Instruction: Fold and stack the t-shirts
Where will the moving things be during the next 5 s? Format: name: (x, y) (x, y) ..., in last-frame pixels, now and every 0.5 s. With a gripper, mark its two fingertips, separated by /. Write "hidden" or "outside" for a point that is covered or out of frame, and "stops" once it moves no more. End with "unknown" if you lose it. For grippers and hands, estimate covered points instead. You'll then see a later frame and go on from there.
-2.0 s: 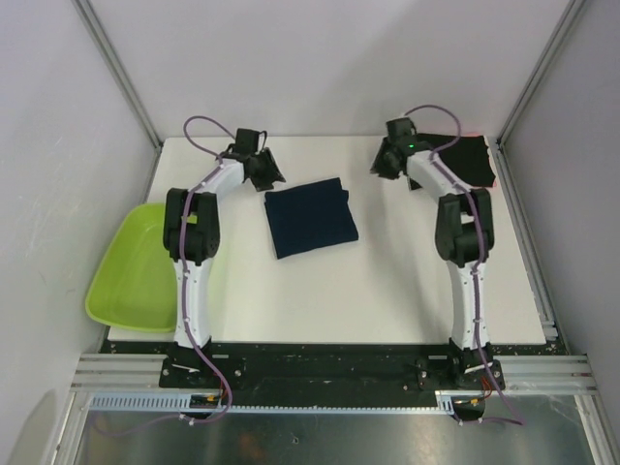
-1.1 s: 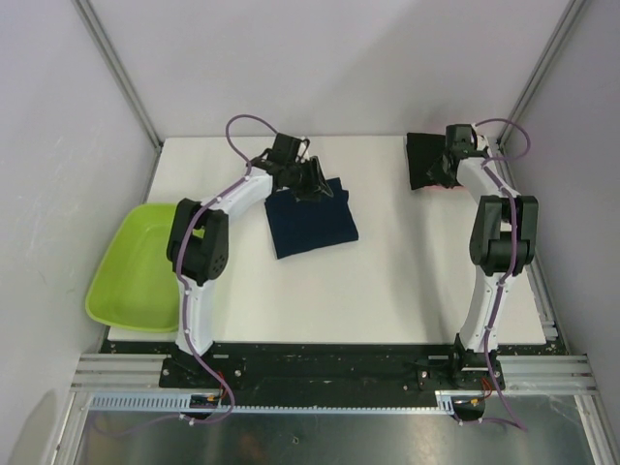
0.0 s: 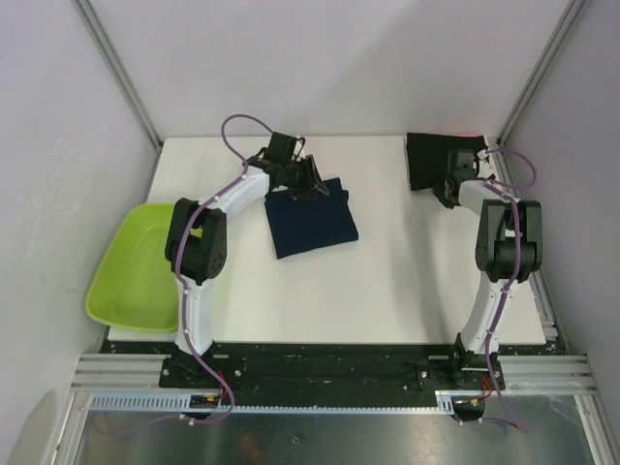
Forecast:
stack of folded black and pink t-shirts: (449, 161) (449, 161) (449, 161) (449, 161) (449, 161) (450, 168) (449, 180) (448, 188) stops
robot's left gripper: (319, 197)/(328, 193) (319, 197)/(328, 194) (320, 197)/(329, 194) (320, 198)/(328, 194) (320, 198)/(328, 195) (320, 200)/(328, 196) (318, 208)/(326, 204) (316, 210)/(325, 207) (301, 215)/(314, 210) (276, 244)/(289, 239) (267, 257)/(280, 250)
robot's right gripper: (438, 194)/(442, 199) (452, 173)/(461, 189) (445, 179)/(452, 195) (447, 183)/(448, 185) (447, 185)/(447, 185) (446, 193)/(446, 193) (445, 206)/(445, 206) (442, 214)/(448, 226) (415, 187)/(428, 200) (348, 182)/(367, 189) (331, 188)/(350, 193)

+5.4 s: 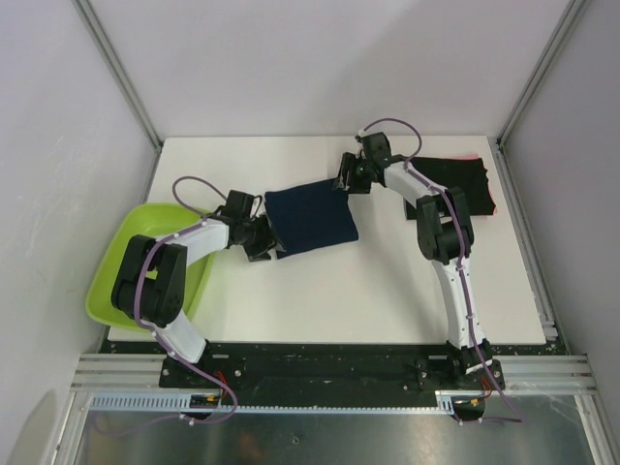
folded navy t-shirt: (311, 218) (311, 218) (311, 218) (313, 216) (320, 203) (340, 194) (329, 213) (338, 207) (358, 190) (392, 175) (430, 167)
robot's left gripper: (271, 257)/(284, 249) (268, 259)/(282, 251) (277, 260)/(285, 255) (280, 249)/(280, 249) (285, 223)/(285, 223) (301, 207)/(301, 207) (290, 243)/(290, 243) (301, 223)/(301, 223) (321, 206)/(321, 206) (351, 190)/(351, 190) (391, 178)/(391, 178)
robot's right gripper: (334, 189)/(347, 193) (339, 194)/(339, 194) (340, 194)/(340, 195) (344, 192)/(344, 192) (344, 174)/(344, 174) (365, 167)/(365, 167) (362, 183)/(363, 183) (367, 181)/(368, 181) (384, 161)/(384, 161) (423, 146)/(423, 146) (459, 140)/(459, 140)

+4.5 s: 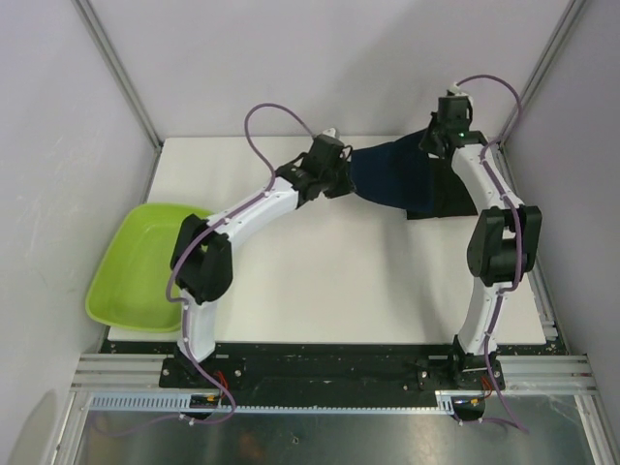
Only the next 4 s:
folded navy t-shirt: (395, 173) (433, 167) (450, 159) (450, 171) (450, 175) stops
robot's left gripper: (355, 189)/(355, 189) (394, 178)/(394, 178) (410, 173)/(410, 173) (411, 194)/(411, 194) (416, 202)/(416, 202) (411, 213)/(426, 210) (384, 210)/(400, 206) (369, 204)/(384, 200) (344, 212)/(369, 206)
robot's right gripper: (426, 145)/(426, 145) (462, 139)/(462, 139) (485, 129)/(485, 130) (484, 144)/(484, 144) (485, 138)/(485, 138) (478, 139)/(495, 151) (481, 153)/(491, 161) (482, 204)/(488, 211) (466, 179)/(480, 192)

